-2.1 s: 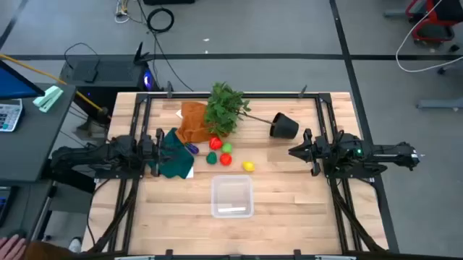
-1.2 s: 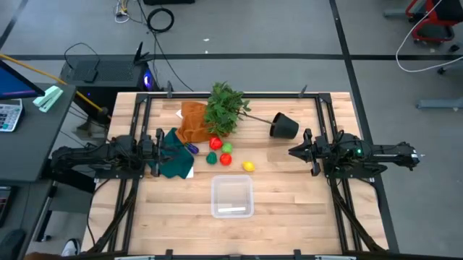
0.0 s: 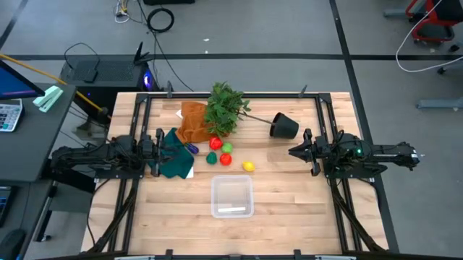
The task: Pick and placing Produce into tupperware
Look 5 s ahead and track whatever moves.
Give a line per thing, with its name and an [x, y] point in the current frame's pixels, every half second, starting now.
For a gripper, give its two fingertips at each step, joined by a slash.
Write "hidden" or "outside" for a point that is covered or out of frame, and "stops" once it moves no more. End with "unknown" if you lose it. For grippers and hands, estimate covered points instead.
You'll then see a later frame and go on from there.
robot's right gripper: [289, 153]/[289, 152] [289, 153]/[289, 152] [289, 153]/[289, 152] [289, 153]/[289, 152] [289, 153]/[289, 152] [289, 153]/[289, 152] [289, 153]/[289, 152] [289, 152]/[289, 151] [290, 151]/[290, 150] [290, 149]/[290, 149] [269, 147]/[269, 147]

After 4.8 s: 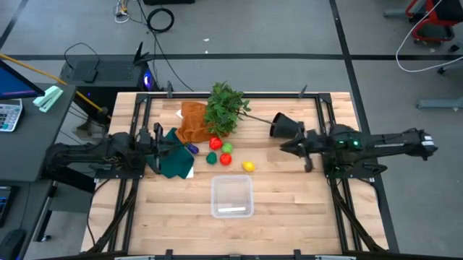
robot's left gripper: [180, 142]/[180, 146] [185, 139]/[186, 143] [193, 132]/[194, 137] [200, 129]/[201, 133] [190, 131]/[192, 135] [186, 133]/[190, 140] [187, 137]/[191, 144] stops
robot's right gripper: [279, 149]/[279, 148] [262, 147]/[262, 146] [264, 143]/[264, 143] [263, 140]/[263, 140] [257, 149]/[257, 146] [255, 152]/[255, 146] [251, 160]/[253, 151] [248, 164]/[252, 154] [248, 167]/[252, 157] [248, 166]/[254, 157] [246, 172]/[251, 163]

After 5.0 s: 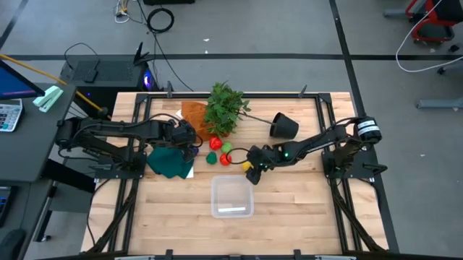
yellow lemon: [248, 166] [245, 167] [245, 168] [245, 164] [245, 160] [245, 156] [245, 165] [243, 173] [243, 173] [238, 181] [233, 190]
robot's left gripper: [187, 137]/[192, 145] [187, 137]/[192, 145] [187, 137]/[192, 145] [187, 137]/[192, 145] [187, 137]/[192, 145] [187, 137]/[192, 145] [187, 137]/[192, 145] [206, 153]/[207, 162] [218, 182]/[215, 192] [212, 171]/[212, 180] [203, 165]/[203, 174]
robot's right gripper: [246, 172]/[251, 163] [242, 173]/[248, 164] [240, 173]/[245, 164] [243, 173]/[246, 167] [243, 167]/[245, 162] [241, 158]/[244, 153] [242, 168]/[243, 162] [241, 176]/[241, 170] [240, 176]/[241, 170] [239, 187]/[239, 180] [232, 193]/[232, 187]

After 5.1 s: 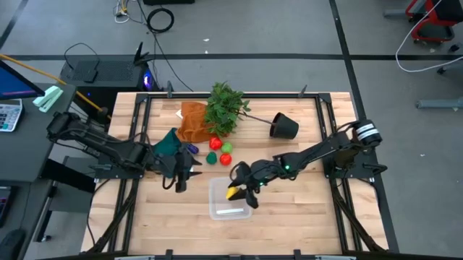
yellow lemon: [232, 192] [227, 195] [228, 191] [229, 193] [230, 195] [230, 196] [235, 202] [238, 207] stops
robot's left gripper: [202, 164]/[202, 172] [202, 173]/[202, 181] [200, 179]/[199, 186] [200, 179]/[199, 186] [199, 179]/[199, 186] [199, 179]/[199, 186] [199, 179]/[199, 186] [199, 176]/[199, 183] [200, 168]/[201, 175] [201, 154]/[203, 161] [199, 144]/[202, 150]
robot's right gripper: [229, 196]/[228, 190] [225, 199]/[224, 192] [227, 195]/[226, 188] [228, 195]/[227, 188] [229, 198]/[228, 191] [228, 200]/[227, 191] [230, 203]/[229, 194] [236, 183]/[235, 173] [255, 162]/[257, 152] [255, 163]/[257, 154] [250, 158]/[252, 149]

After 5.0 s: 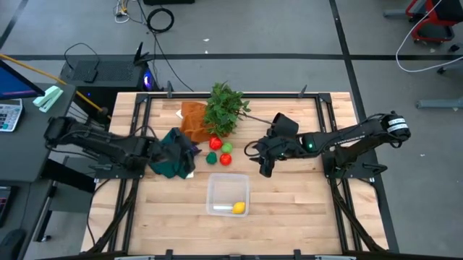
robot's left gripper: [199, 144]/[202, 150] [196, 137]/[199, 143] [189, 137]/[192, 143] [192, 147]/[192, 152] [193, 142]/[193, 151] [195, 144]/[192, 154] [193, 143]/[190, 153] [196, 145]/[192, 154] [196, 146]/[194, 153] [196, 147]/[194, 153] [198, 144]/[196, 150]
robot's right gripper: [250, 158]/[252, 149] [244, 155]/[246, 146] [240, 157]/[242, 148] [240, 159]/[241, 150] stops

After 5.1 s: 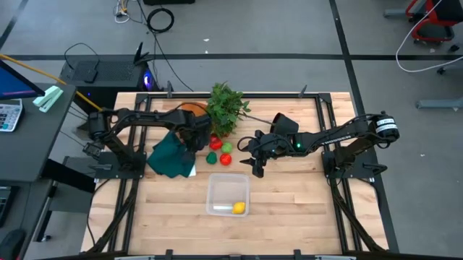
robot's left gripper: [197, 145]/[196, 151] [202, 159]/[200, 165] [209, 161]/[207, 169] [221, 162]/[219, 170] [229, 173]/[227, 181] [231, 179]/[230, 187] [232, 186]/[231, 194] [231, 189]/[231, 196] stops
robot's right gripper: [241, 161]/[241, 152] [241, 162]/[242, 153] [248, 164]/[248, 155] [262, 170]/[262, 162] [263, 174]/[263, 165] [265, 179]/[265, 170] stops

